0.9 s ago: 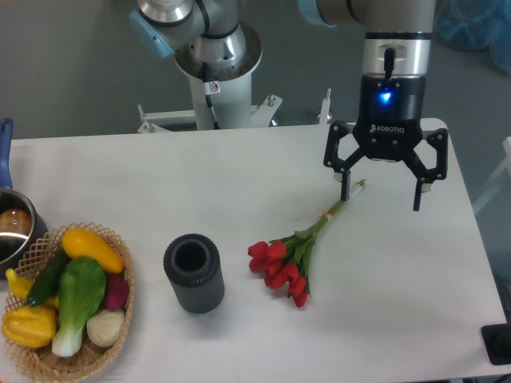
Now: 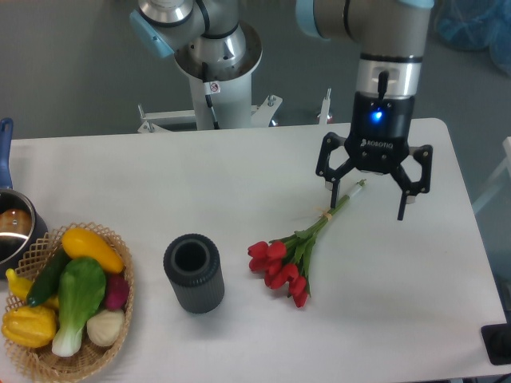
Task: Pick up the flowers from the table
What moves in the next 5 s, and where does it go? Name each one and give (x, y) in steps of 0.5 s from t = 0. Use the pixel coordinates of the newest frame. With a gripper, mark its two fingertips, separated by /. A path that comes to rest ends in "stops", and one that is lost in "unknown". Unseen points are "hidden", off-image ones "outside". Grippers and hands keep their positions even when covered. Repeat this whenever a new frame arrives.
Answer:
gripper: (398, 216)/(337, 205) (367, 226)/(319, 208) (364, 217)/(323, 198) (350, 220)/(317, 195) (343, 228)/(309, 204) (351, 224)/(315, 204) (341, 231)/(306, 210) (332, 236)/(299, 214) (324, 238)/(298, 220) (317, 233)/(308, 226) (314, 230)/(313, 229)

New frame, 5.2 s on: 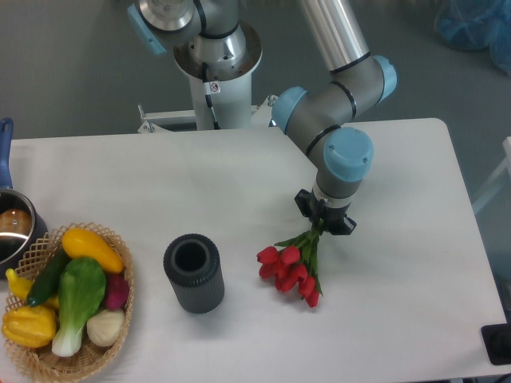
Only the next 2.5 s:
bunch of red tulips: (303, 251) (316, 258) (321, 261) (324, 245) (342, 220) (350, 213)
gripper: (317, 230)/(316, 229) (332, 237)/(330, 236) (338, 251)/(336, 250) (324, 256)/(322, 255) (342, 236)/(340, 235) (349, 226)/(346, 225)

